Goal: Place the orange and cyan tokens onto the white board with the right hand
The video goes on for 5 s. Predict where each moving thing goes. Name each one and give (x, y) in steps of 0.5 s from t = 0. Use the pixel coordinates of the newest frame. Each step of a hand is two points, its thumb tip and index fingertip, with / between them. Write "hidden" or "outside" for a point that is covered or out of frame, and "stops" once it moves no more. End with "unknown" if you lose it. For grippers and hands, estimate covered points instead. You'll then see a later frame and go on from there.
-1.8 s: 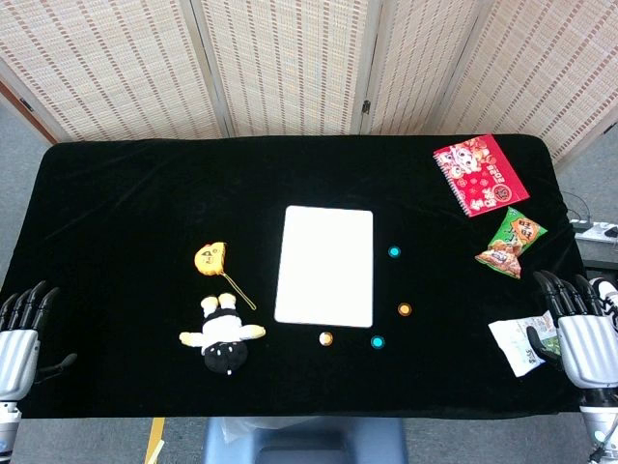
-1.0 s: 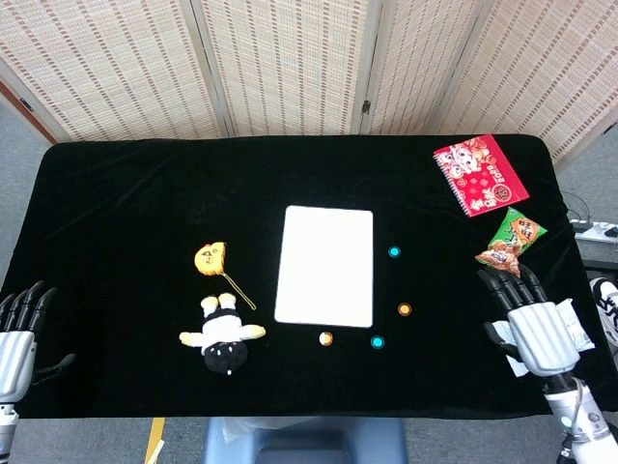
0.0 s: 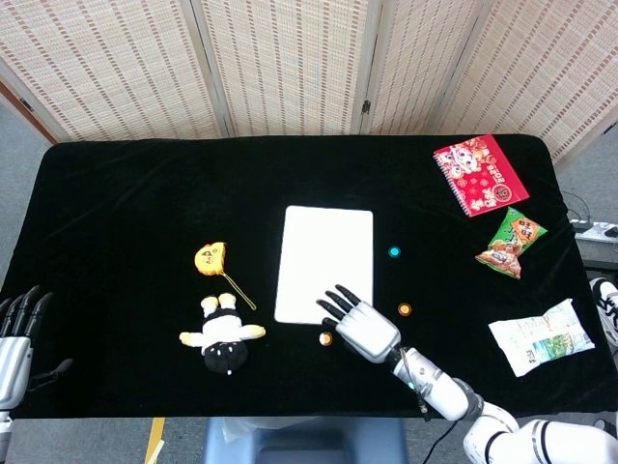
orange token: (325, 338) (325, 338) (325, 338) (325, 338) (325, 336) (320, 319) (316, 305) stops
right robot hand: (338, 338)/(323, 321) (331, 341)/(318, 325) (325, 342)/(313, 327) (323, 342)/(311, 326) (323, 339)/(310, 324) (320, 324)/(306, 307) (318, 311)/(300, 289) (362, 304)/(347, 279) (412, 315)/(400, 289) stops

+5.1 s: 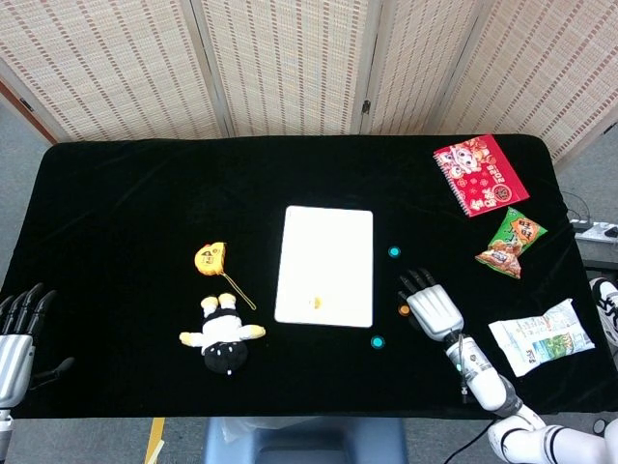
orange token: (405, 309) (403, 309) (382, 304) (350, 302) (340, 302) stops
right robot hand: (408, 317)/(399, 294) (407, 316)/(397, 293) (386, 310)/(375, 287) (355, 309)/(340, 285) (345, 309)/(327, 283) (367, 291)/(353, 264) (395, 270)/(385, 243) (401, 261)/(394, 234) (396, 259)/(388, 235) stops

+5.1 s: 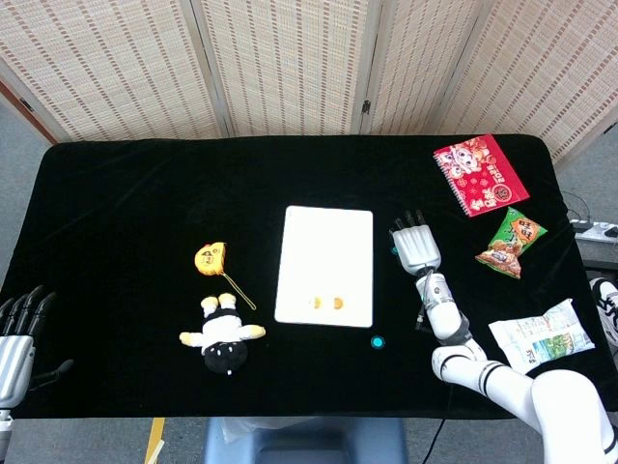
cyan token: (397, 249) (387, 250) (335, 263) hidden (317, 266) stops
cyan token: (378, 342) (378, 342) (378, 342) hidden hidden (378, 342) (378, 342) (378, 342) (378, 342) (378, 342) (374, 327)
right robot hand: (398, 256)/(390, 232) (389, 258)/(380, 235) (336, 270)/(324, 248) (321, 271)/(309, 248) (323, 273)/(300, 238) (361, 299)/(345, 274) (380, 336)/(363, 315) (380, 348)/(366, 331) (377, 347)/(364, 330) (377, 347)/(365, 330) (375, 333)/(362, 315)

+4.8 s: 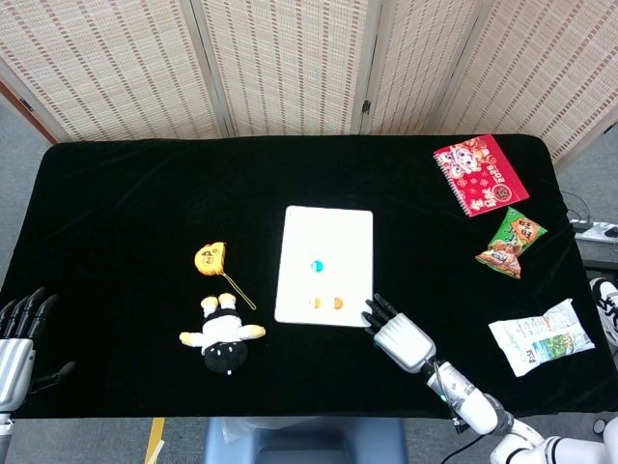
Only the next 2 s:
cyan token: (379, 341) (368, 305) (354, 279) (342, 268) (337, 268)
right robot hand: (378, 346)/(366, 330) (371, 312)/(357, 292) (357, 287)/(344, 265) (344, 275)/(331, 253) (339, 274)/(323, 250)

